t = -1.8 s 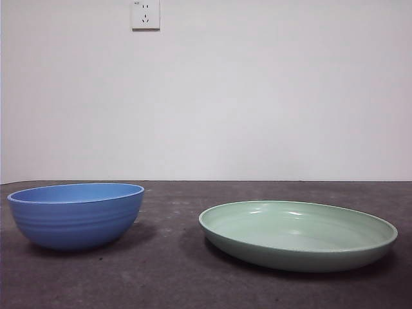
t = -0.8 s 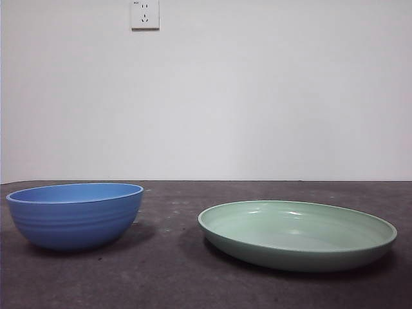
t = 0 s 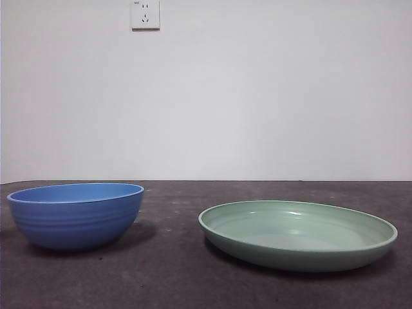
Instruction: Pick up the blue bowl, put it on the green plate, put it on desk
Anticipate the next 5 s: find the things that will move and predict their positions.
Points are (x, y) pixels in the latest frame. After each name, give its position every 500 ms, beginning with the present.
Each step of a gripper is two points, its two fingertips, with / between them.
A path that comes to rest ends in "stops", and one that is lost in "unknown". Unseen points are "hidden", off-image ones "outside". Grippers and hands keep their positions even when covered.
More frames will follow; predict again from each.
blue bowl: (75, 216) (75, 216) (75, 216) (75, 216) (75, 216) (75, 216) (75, 216) (75, 216) (99, 173) (194, 138) (273, 183)
left gripper: outside outside (34, 63)/(49, 48) (21, 76)/(65, 32) (12, 85)/(64, 34) (5, 118)/(63, 80) (0, 176)/(65, 155) (13, 207)/(50, 201) (42, 162)/(57, 160) (140, 131)/(148, 129) (217, 170)/(225, 170)

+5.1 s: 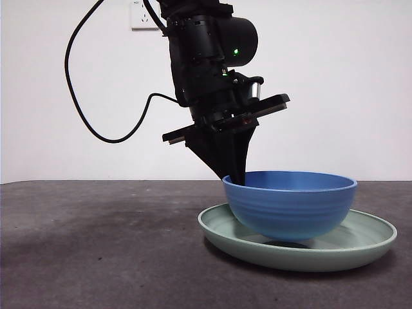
blue bowl: (290, 205) (290, 211) (290, 213) (290, 213) (290, 213) (290, 213) (290, 213) (290, 213) (289, 213) (282, 210) (242, 182)
green plate: (297, 236) (297, 236) (297, 236) (297, 236) (297, 236) (297, 236) (297, 236) (297, 236) (297, 236) (291, 234) (251, 203)
left gripper: (232, 189)/(241, 189) (227, 197)/(257, 193) (219, 150)/(273, 135) (173, 38)/(232, 22) outside outside outside outside outside outside outside
right gripper: outside outside outside outside outside (395, 14)/(411, 50) (403, 135)/(411, 153) (362, 206)/(408, 217) (354, 221)/(376, 224) (350, 215)/(363, 219) (314, 188)/(321, 191)

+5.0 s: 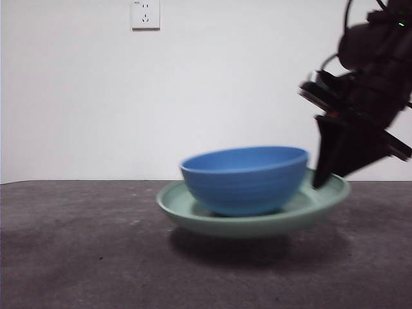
blue bowl: (245, 181) (180, 200) (186, 207) stops
green plate: (254, 202) (188, 222) (191, 228) stops
right gripper: (316, 187)/(324, 190) (258, 206)/(266, 209) (251, 204)/(289, 218) outside outside outside outside outside outside outside outside

